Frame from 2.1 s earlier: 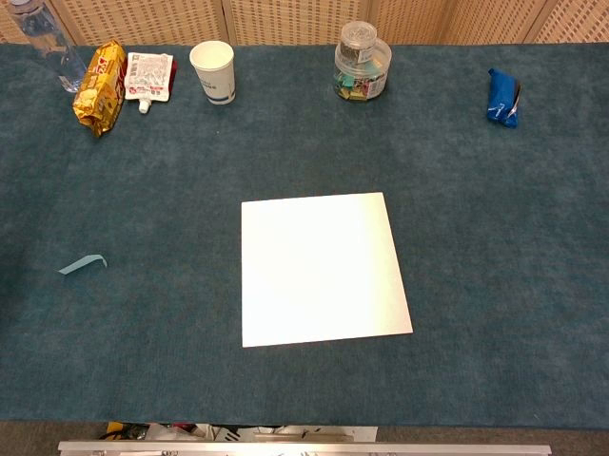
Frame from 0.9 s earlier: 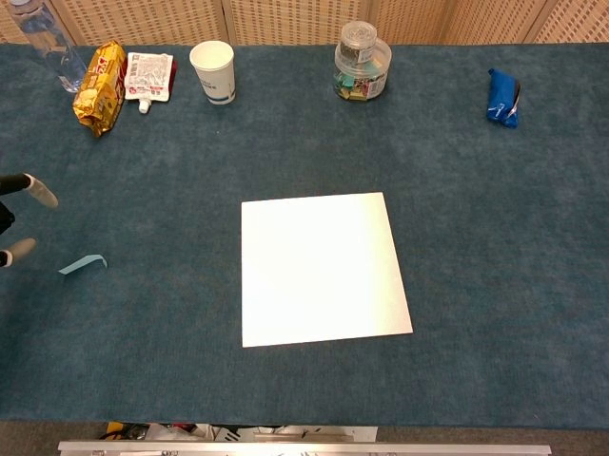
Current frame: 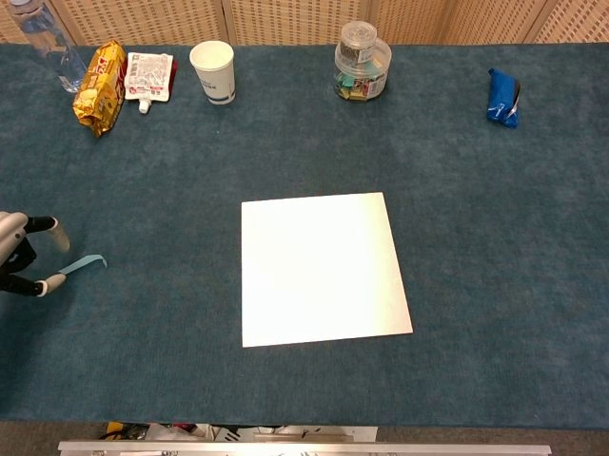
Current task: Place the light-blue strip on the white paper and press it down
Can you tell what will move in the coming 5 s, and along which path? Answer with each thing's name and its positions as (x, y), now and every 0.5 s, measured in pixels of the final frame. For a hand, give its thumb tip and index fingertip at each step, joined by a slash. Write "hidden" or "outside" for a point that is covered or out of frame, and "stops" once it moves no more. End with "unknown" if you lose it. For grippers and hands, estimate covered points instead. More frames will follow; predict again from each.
light-blue strip: (84, 262) (84, 262) (84, 262) (84, 262) (82, 258) (84, 255) (137, 228) (204, 230) (244, 237) (258, 234) (260, 230)
left robot hand: (64, 276)/(66, 250) (77, 276)/(70, 256) (76, 275)/(69, 259) (82, 274)/(72, 261) (77, 265)/(72, 258) (77, 259)/(74, 255) (129, 231)/(127, 226) (196, 229)/(194, 224) (237, 236)/(236, 230) (254, 234)/(253, 228) (260, 234)/(258, 227)

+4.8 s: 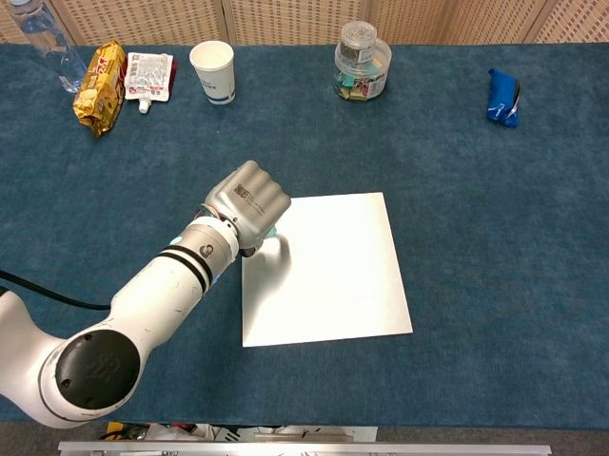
left robot hand: (259, 234)/(257, 227) (261, 235)/(261, 227) (254, 231)/(261, 220) (223, 208)/(237, 192) (161, 183)/(184, 158) (88, 186)/(115, 160) (68, 183)/(95, 152) (68, 188)/(97, 154) (70, 193)/(100, 157) (73, 196)/(102, 160) (76, 197)/(106, 162)
right robot hand: outside outside outside outside (575, 73)/(516, 85) (434, 116)/(372, 132) (349, 158)/(299, 173) (317, 180)/(265, 180) (295, 204)/(246, 200) (293, 218)/(271, 237) (293, 214)/(275, 236)

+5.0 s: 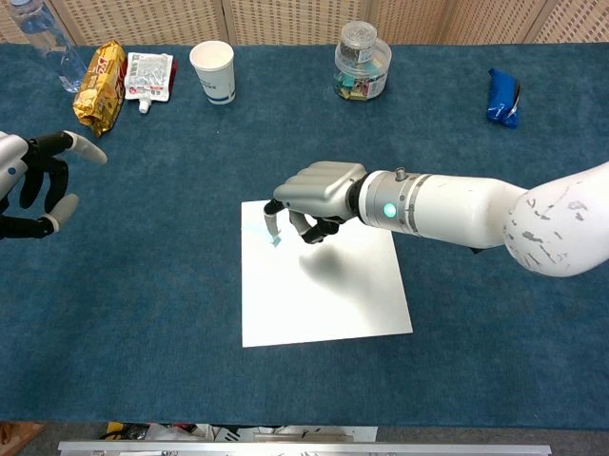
light-blue strip: (262, 233) (265, 234) (276, 237) stops
right robot hand: (293, 214)/(275, 236) (295, 214)/(278, 235) (307, 221)/(291, 243) (302, 224)/(286, 245) (299, 225)/(284, 247) (299, 221)/(284, 242) (296, 222)/(281, 243) (301, 226)/(285, 247) (309, 228)/(292, 249) (310, 227)/(294, 248) (313, 222)/(297, 243)

